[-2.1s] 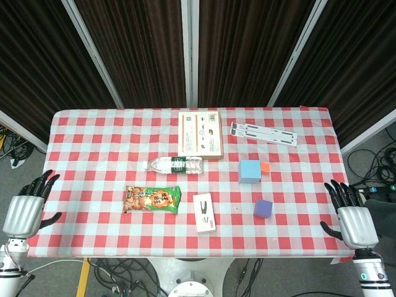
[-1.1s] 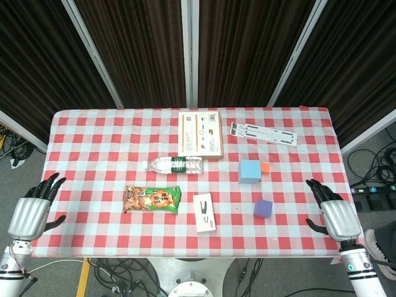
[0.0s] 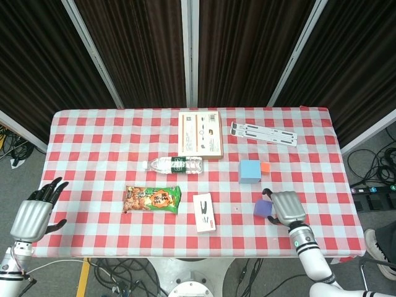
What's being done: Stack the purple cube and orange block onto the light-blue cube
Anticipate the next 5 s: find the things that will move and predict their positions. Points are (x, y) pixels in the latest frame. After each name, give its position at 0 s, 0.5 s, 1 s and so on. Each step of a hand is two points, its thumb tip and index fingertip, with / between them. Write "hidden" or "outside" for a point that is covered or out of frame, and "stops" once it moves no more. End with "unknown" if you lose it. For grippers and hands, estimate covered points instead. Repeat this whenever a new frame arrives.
purple cube: (263, 209) (263, 208) (263, 208) (263, 201) (264, 184) (258, 167) (255, 166) stops
right hand: (269, 217)/(264, 192) (265, 217)/(261, 193) (264, 217)/(261, 196) (264, 210)/(261, 190) (266, 193)/(262, 172) (260, 176)/(255, 155) (257, 174)/(251, 155) (256, 175)/(251, 157) (256, 176)/(249, 150) (268, 176)/(260, 144) (295, 174)/(292, 149)

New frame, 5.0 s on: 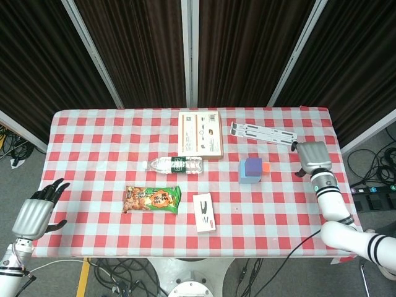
orange block: (265, 168) (265, 168) (265, 168) (265, 168) (265, 168) (266, 162) (264, 156) (257, 159) stops
right hand: (295, 174)/(292, 149) (280, 176)/(278, 154) (270, 174)/(269, 154) (264, 175)/(262, 157) (263, 175)/(262, 159) (265, 169)/(264, 155) (264, 163)/(262, 149) (258, 166)/(255, 152) (255, 169)/(252, 155) (254, 170)/(251, 146) (262, 164)/(259, 138)

